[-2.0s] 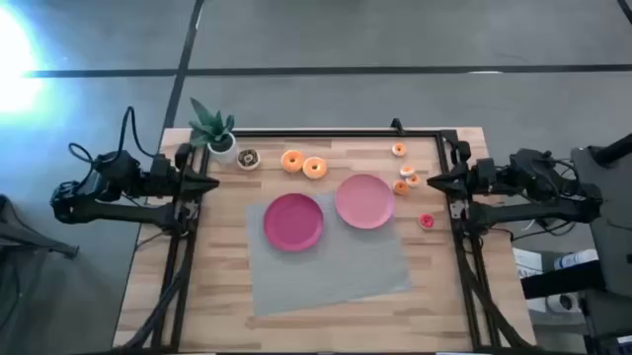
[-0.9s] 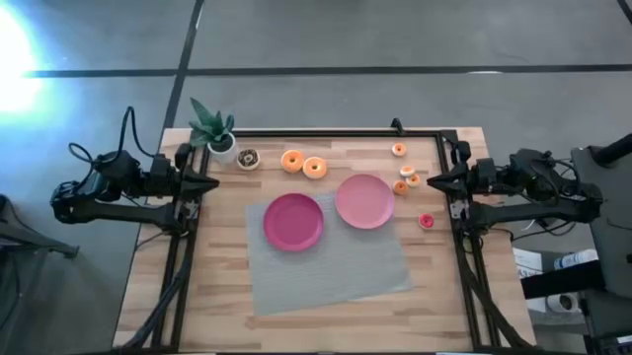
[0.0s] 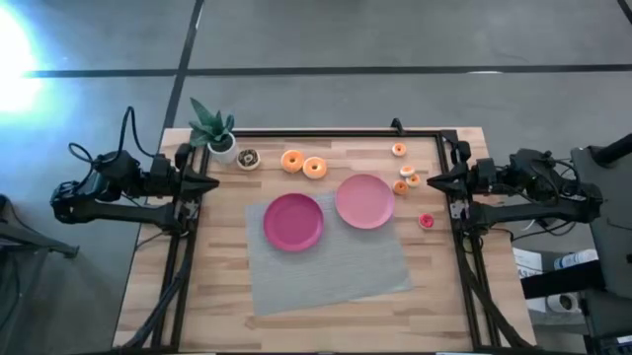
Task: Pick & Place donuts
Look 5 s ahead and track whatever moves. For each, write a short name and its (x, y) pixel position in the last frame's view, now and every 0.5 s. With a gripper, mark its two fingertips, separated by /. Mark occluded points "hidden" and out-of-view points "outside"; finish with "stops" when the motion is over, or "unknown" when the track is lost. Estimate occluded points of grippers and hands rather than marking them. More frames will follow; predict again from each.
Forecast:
robot's left gripper: (234, 188)/(234, 188) (234, 188)/(234, 188) (233, 188)/(233, 188) (236, 183)/(236, 183) (250, 182)/(250, 182) (251, 163)/(251, 165) (259, 172)/(263, 177) stops
robot's right gripper: (426, 183)/(426, 183) (426, 183)/(426, 182) (438, 158)/(438, 157) (426, 135)/(426, 134) (416, 124)/(416, 124) (393, 141)/(395, 139) (411, 190)/(421, 185) (415, 227)/(424, 223) (418, 225)/(426, 222) (416, 226)/(424, 224) (414, 222)/(414, 221)

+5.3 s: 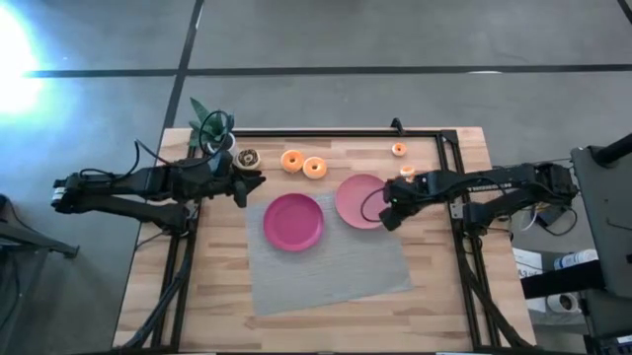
robot's left gripper: (263, 174)/(266, 178) (263, 174)/(267, 178) (263, 174)/(267, 178) (263, 172)/(267, 176) (292, 177)/(296, 182) (327, 183)/(328, 188) (365, 192)/(365, 192) (374, 206)/(374, 206) (364, 212)/(364, 213) (348, 189)/(348, 189) (310, 175)/(311, 175)
robot's right gripper: (394, 211)/(394, 211) (373, 214)/(373, 214) (369, 222)/(375, 214) (367, 222)/(373, 213) (371, 225)/(372, 212) (371, 223)/(371, 210) (371, 223)/(370, 210) (374, 222)/(373, 209) (373, 220)/(372, 207) (390, 201)/(395, 189) (409, 189)/(418, 186)

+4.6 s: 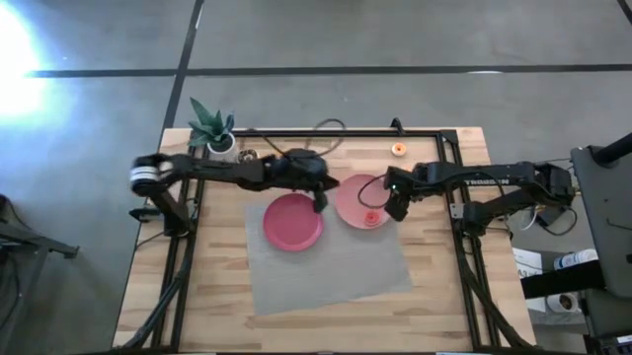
small white and orange donut: hidden hidden hidden hidden hidden hidden hidden (390, 158) (372, 153) (363, 149) (356, 147)
robot's left gripper: (338, 184)/(338, 184) (307, 174)/(307, 174) (303, 170)/(303, 170) (301, 170)/(302, 170) (301, 169)/(301, 170) (301, 169)/(301, 169) (301, 169)/(301, 169) (308, 168)/(308, 168) (335, 158)/(339, 167) (352, 149)/(357, 158) (353, 147)/(359, 156)
robot's right gripper: (396, 200)/(404, 191) (410, 182)/(419, 180) (409, 178)/(418, 177) (414, 181)/(422, 179) (412, 180)/(420, 178) (411, 186)/(418, 183) (409, 183)/(409, 183) (385, 151)/(385, 151) (370, 150)/(370, 150) (358, 144)/(358, 145) (354, 146)/(354, 146)

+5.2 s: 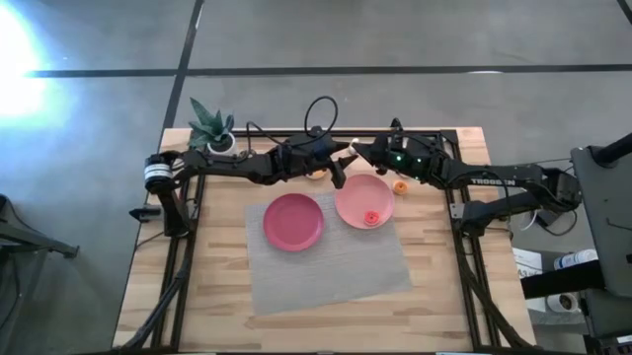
small white and orange donut: (354, 147) (354, 147) (350, 146) (343, 157) (345, 179) (349, 198) (354, 208) (356, 214) stops
robot's left gripper: (352, 146)/(358, 155) (354, 148)/(356, 151) (350, 151)/(350, 151) (343, 162)/(343, 162) (343, 181)/(343, 181) (347, 200)/(347, 201) (351, 205)/(351, 205) (353, 203)/(349, 210) (350, 192)/(347, 201) (332, 167)/(334, 177) (316, 168)/(320, 177)
robot's right gripper: (352, 145)/(352, 146) (352, 147)/(352, 147) (361, 163)/(363, 165) (385, 161)/(389, 163) (389, 165)/(394, 167) (390, 163)/(394, 165) (390, 163)/(395, 165) (391, 165)/(395, 166) (392, 167)/(397, 169) (401, 190)/(410, 190) (392, 180)/(401, 180)

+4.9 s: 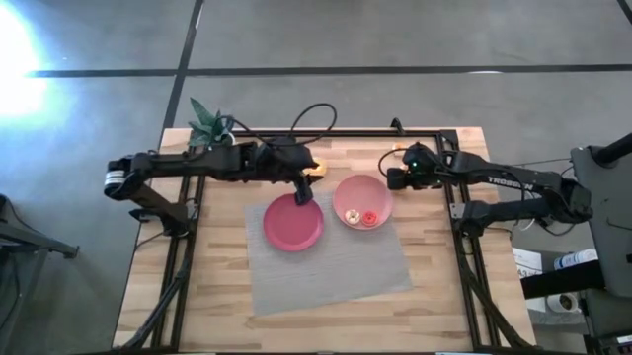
robot's left gripper: (318, 167)/(322, 177) (316, 167)/(320, 176) (316, 168)/(319, 177) (316, 161)/(320, 170) (312, 152)/(317, 161) (310, 148)/(315, 157) (309, 147)/(314, 155) (306, 143)/(312, 150) (294, 153)/(299, 160) (270, 161)/(276, 168) (263, 161)/(269, 167)
robot's right gripper: (393, 182)/(402, 183) (390, 176)/(399, 176) (386, 172)/(394, 172) (385, 170)/(393, 169) (385, 163)/(393, 163) (386, 153)/(394, 153) (393, 167)/(402, 167) (400, 184)/(408, 180) (406, 199)/(409, 193) (398, 198)/(404, 195) (399, 190)/(407, 190)

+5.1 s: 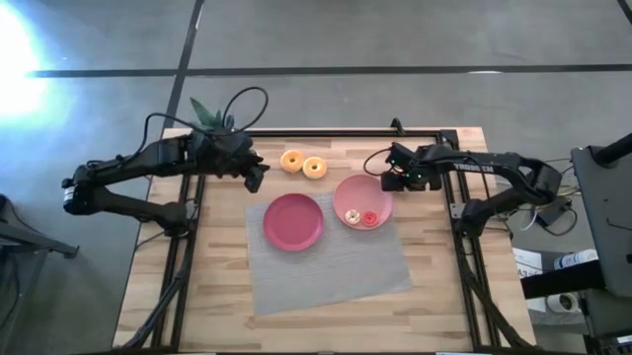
small orange-brown donut: hidden hidden hidden hidden hidden (376, 166) (362, 144) (360, 130) (354, 126) (353, 122) (344, 123)
robot's left gripper: (263, 161)/(269, 167) (262, 161)/(268, 167) (264, 160)/(270, 166) (264, 160)/(270, 166) (264, 160)/(270, 166) (267, 158)/(273, 164) (297, 136)/(302, 144) (329, 148)/(331, 150) (335, 131)/(332, 125) (335, 130)/(332, 125) (332, 125)/(330, 118)
robot's right gripper: (398, 190)/(406, 190) (400, 189)/(406, 189) (399, 182)/(407, 183) (401, 180)/(408, 181) (402, 179)/(402, 179) (379, 170)/(379, 170) (363, 146)/(363, 146) (365, 129)/(365, 129) (359, 125)/(359, 125) (360, 120)/(360, 120) (349, 123)/(349, 123)

